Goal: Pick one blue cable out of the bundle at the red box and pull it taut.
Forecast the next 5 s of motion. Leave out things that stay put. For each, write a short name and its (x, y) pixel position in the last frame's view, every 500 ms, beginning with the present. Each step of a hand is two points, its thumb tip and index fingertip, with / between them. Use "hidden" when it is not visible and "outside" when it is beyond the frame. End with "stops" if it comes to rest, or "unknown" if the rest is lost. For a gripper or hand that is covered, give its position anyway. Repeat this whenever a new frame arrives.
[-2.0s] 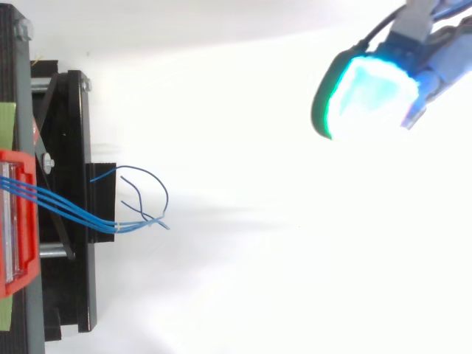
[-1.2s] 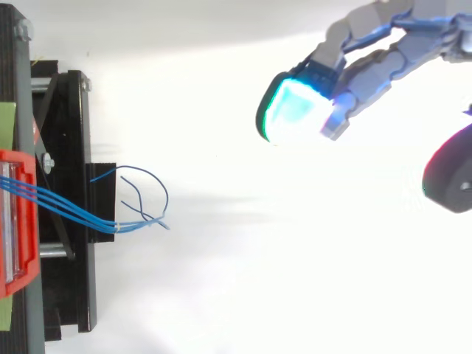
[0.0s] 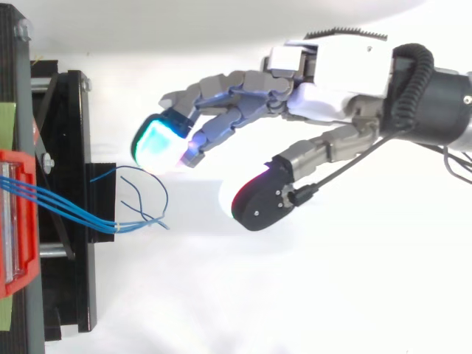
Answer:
blue cable: (102, 220) (102, 220) (102, 220) (102, 220) (102, 220) (104, 219) (100, 225) (105, 220) (110, 215) (116, 211) (128, 213)
blue cable: (94, 223) (94, 223) (94, 223) (94, 223) (94, 223) (97, 221) (95, 228) (100, 222) (106, 218) (112, 215) (125, 217)
blue cable: (94, 227) (94, 227) (94, 227) (94, 227) (94, 227) (97, 226) (94, 234) (100, 228) (105, 225) (111, 222) (123, 224)
five-fingered robot hand: (228, 215)/(145, 170) (188, 226)/(117, 182) (153, 245)/(101, 207) (131, 257)/(103, 236) (127, 259)/(103, 247) (122, 255)/(105, 250) (112, 268)/(86, 258) (130, 274)/(99, 251) (132, 268)/(109, 250) (134, 263)/(119, 249) (149, 277)/(126, 250)

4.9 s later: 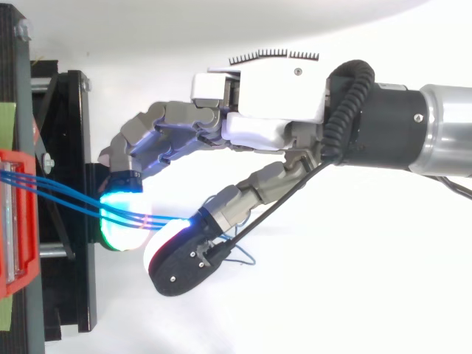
blue cable: (127, 212) (132, 213) (134, 214) (133, 216) (133, 217) (134, 217) (135, 216) (136, 216) (136, 216) (138, 212) (134, 219)
blue cable: (124, 217) (129, 217) (131, 218) (130, 219) (129, 220) (130, 220) (131, 220) (132, 219) (133, 218) (133, 215) (131, 223)
blue cable: (122, 223) (127, 224) (128, 226) (127, 228) (127, 230) (128, 229) (129, 228) (129, 228) (130, 227) (131, 225) (128, 232)
five-fingered robot hand: (149, 277)/(125, 250) (149, 276)/(130, 252) (147, 276)/(134, 255) (145, 278)/(138, 260) (155, 291)/(143, 264) (149, 286)/(145, 264) (139, 279)/(147, 265) (138, 279)/(149, 264) (137, 279)/(151, 264) (143, 287)/(157, 262) (163, 310)/(147, 268)

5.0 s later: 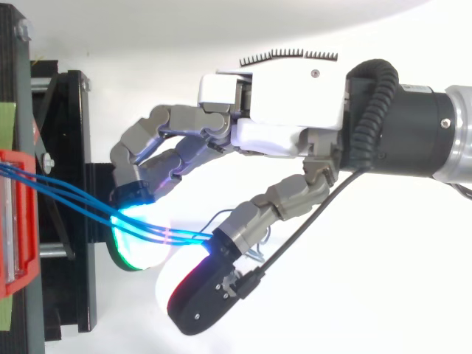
blue cable: (128, 232) (130, 229) (133, 224) (133, 224) (131, 226) (130, 228) (129, 232) (128, 232) (126, 234) (125, 236) (123, 239)
five-fingered robot hand: (163, 310)/(147, 268) (139, 280)/(150, 265) (158, 300)/(158, 263) (147, 281)/(157, 264) (135, 266)/(153, 266) (154, 298)/(155, 266) (145, 287)/(151, 268) (134, 274)/(149, 269) (132, 272)/(145, 270) (133, 273)/(142, 272) (144, 286)/(140, 273)

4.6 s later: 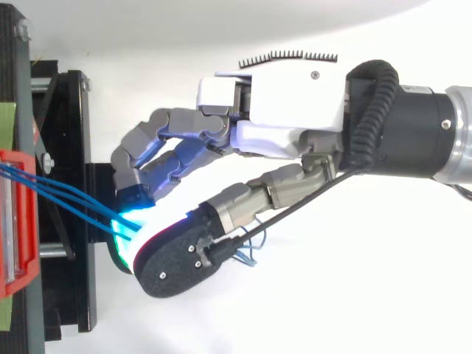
blue cable: (132, 223) (130, 225) (129, 228) (128, 230) (128, 233) (127, 234) (129, 234) (128, 232) (128, 231) stops
blue cable: (128, 225) (127, 228) (125, 231) (124, 233) (124, 235) (123, 236) (125, 236) (125, 234) (125, 233) stops
blue cable: (125, 237) (123, 240) (121, 243) (120, 245) (120, 247) (119, 247) (121, 247) (121, 244) (121, 244) (122, 246) (117, 249)
five-fingered robot hand: (133, 273)/(141, 272) (146, 289)/(139, 273) (160, 305)/(137, 273) (154, 299)/(134, 273) (142, 287)/(130, 272) (149, 293)/(129, 273) (153, 300)/(134, 274) (157, 304)/(139, 275) (152, 297)/(139, 275) (136, 282)/(137, 275) (156, 303)/(142, 275)

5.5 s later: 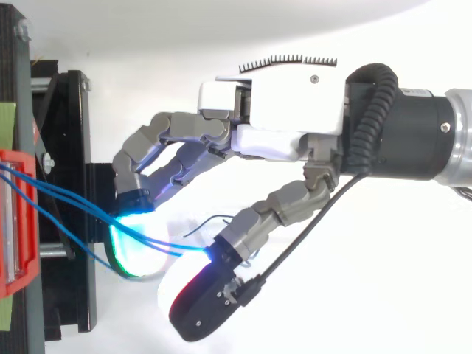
blue cable: (95, 257) (78, 241) (73, 250) (78, 247) (75, 250) (76, 252) (77, 252) (76, 253) (76, 251) (77, 254) (77, 255)
five-fingered robot hand: (164, 316)/(142, 276) (137, 277)/(134, 275) (132, 272)/(133, 274) (138, 282)/(134, 274) (154, 299)/(135, 275) (141, 286)/(137, 274) (141, 288)/(139, 274) (150, 297)/(137, 274) (160, 303)/(134, 275) (136, 276)/(139, 274) (145, 291)/(145, 272)

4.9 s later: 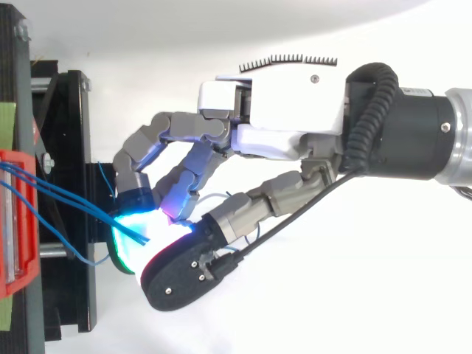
blue cable: (132, 231) (133, 231) (135, 230) (137, 229) (135, 229) (137, 229) (141, 230) (146, 232) (145, 229) (141, 224) (137, 219)
blue cable: (129, 233) (128, 234) (128, 236) (128, 239) (118, 250) (117, 253) (118, 252) (118, 251) (117, 246) (116, 239) (115, 231)
blue cable: (77, 254) (74, 257) (73, 259) (72, 260) (68, 266) stops
five-fingered robot hand: (140, 285)/(145, 272) (164, 311)/(144, 274) (154, 300)/(146, 272) (144, 288)/(148, 271) (157, 304)/(148, 272) (143, 283)/(148, 272) (140, 279)/(149, 270) (142, 282)/(149, 268) (137, 274)/(150, 268) (129, 261)/(150, 269) (121, 247)/(150, 270)

